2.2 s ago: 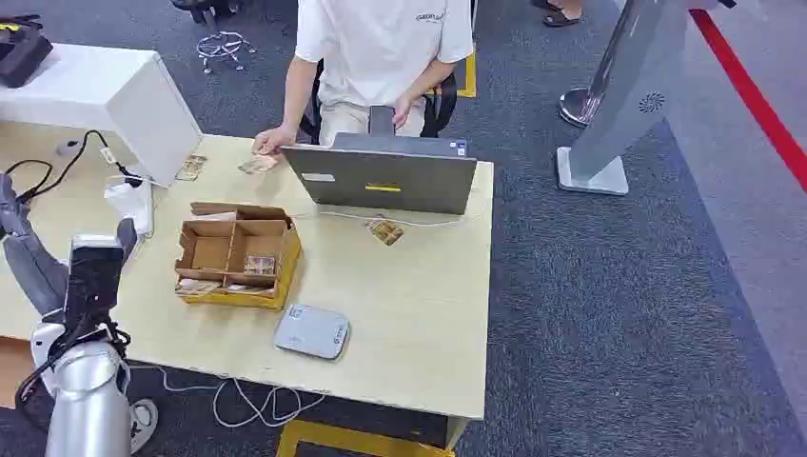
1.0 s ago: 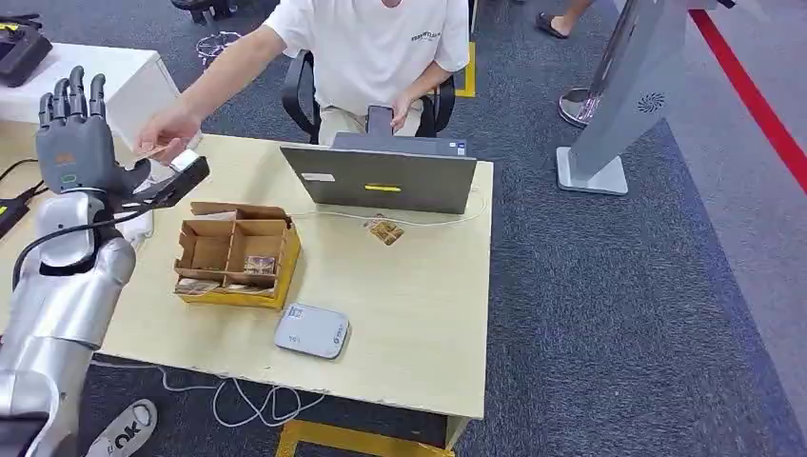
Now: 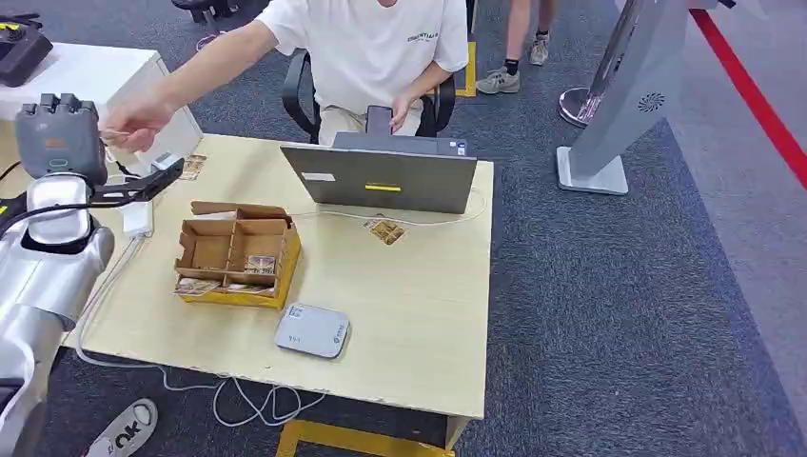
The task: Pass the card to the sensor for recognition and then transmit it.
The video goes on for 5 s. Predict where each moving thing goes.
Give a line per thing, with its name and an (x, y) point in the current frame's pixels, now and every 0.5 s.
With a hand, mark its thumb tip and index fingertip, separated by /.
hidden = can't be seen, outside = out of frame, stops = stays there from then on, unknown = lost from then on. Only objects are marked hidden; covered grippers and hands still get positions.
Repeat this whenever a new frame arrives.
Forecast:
gold patterned card: (106, 134) hidden hidden hidden hidden (308, 314) (316, 320) (315, 325) (249, 248) (140, 111) (135, 100)
grey card reader: (311, 331) (311, 331) (311, 331) (311, 331) (311, 331) (311, 336) (311, 347) stops
robot hand: (97, 139)/(89, 107) (106, 138)/(98, 110) (189, 176)/(182, 153) (258, 229)/(254, 210) (285, 276)/(285, 258) (309, 318)/(311, 300) (313, 324)/(317, 307) (314, 327)/(320, 308) (250, 250)/(255, 230) (143, 119)/(144, 100) (125, 108)/(127, 67)
human hand on the left: (102, 129)/(110, 139) (191, 147)/(189, 153) (256, 167)/(249, 171) (262, 171)/(255, 176) (263, 171)/(256, 176) (264, 172)/(256, 177) (264, 172)/(256, 177) (264, 172)/(257, 177) (249, 166)/(248, 173) (222, 155)/(232, 167) (144, 102)/(152, 135)

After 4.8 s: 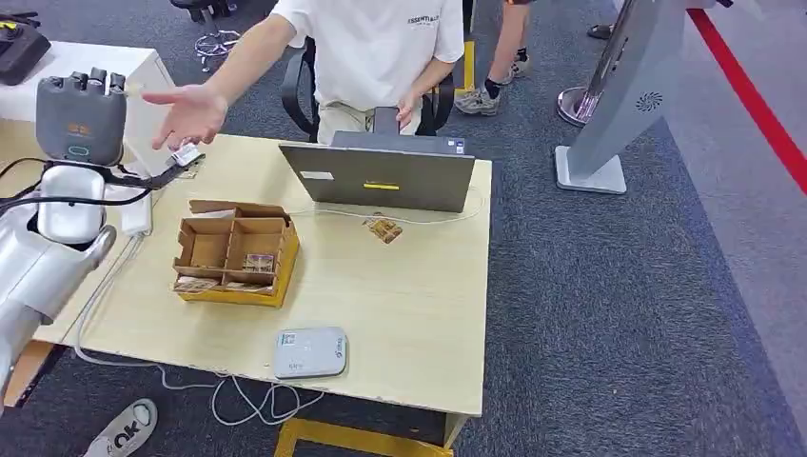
gold patterned card: (126, 91) (148, 114) (270, 170) (273, 169) (277, 171) (276, 172) stops
robot hand: (119, 101)/(119, 82) (135, 119)/(140, 45) (168, 134)/(177, 69) (275, 278)/(291, 217) (304, 345)/(329, 282) (274, 326)/(289, 261) (245, 307)/(250, 240) (229, 307)/(227, 239) (233, 299)/(232, 232) (239, 301)/(242, 235) (241, 303)/(246, 241)
human hand on the left: (144, 97)/(155, 145) (144, 110)/(146, 120) (265, 160)/(252, 164) (265, 160)/(255, 164) stops

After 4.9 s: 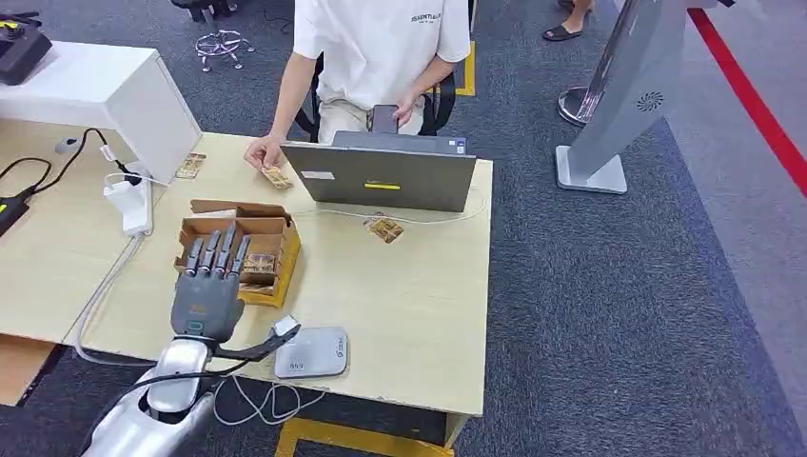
gold patterned card: (247, 289) (247, 290) (246, 291) (246, 292) (245, 288) (270, 250) (269, 174) hidden (165, 126) stops
robot hand: (241, 303)/(246, 239) (241, 301)/(244, 253) (242, 300)/(243, 267) (242, 298)/(241, 282) (237, 293)/(235, 279) (258, 265)/(255, 250) (250, 196)/(247, 178) (180, 137)/(177, 119) (160, 130)/(157, 112) (160, 130)/(157, 113) (158, 136)/(156, 120)
human hand on the left: (267, 163)/(260, 168) (268, 163)/(260, 168) (268, 163)/(261, 168) (269, 163)/(261, 168) (266, 162)/(256, 164) (261, 157)/(253, 163) (267, 154)/(259, 157) (247, 149)/(256, 165) (181, 126)/(187, 140) (164, 120)/(170, 131) (163, 126)/(168, 136)

